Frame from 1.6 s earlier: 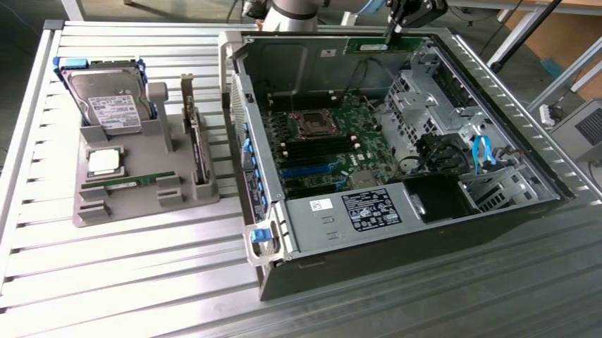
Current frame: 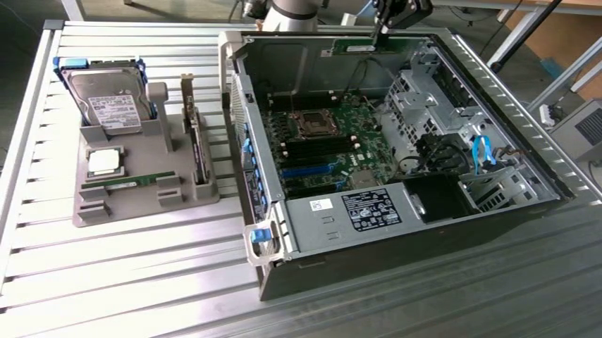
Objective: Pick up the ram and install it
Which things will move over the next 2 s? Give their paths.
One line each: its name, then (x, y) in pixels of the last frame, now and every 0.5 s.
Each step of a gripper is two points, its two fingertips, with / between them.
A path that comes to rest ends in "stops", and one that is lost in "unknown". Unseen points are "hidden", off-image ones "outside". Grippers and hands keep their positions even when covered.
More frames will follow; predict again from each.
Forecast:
green RAM stick: (370, 46) (364, 71) (358, 90) (353, 100) (347, 109)
gripper: (375, 43)/(373, 39) (370, 69)/(369, 65) (364, 88)/(363, 84) (358, 98)/(357, 93) (351, 107)/(350, 102)

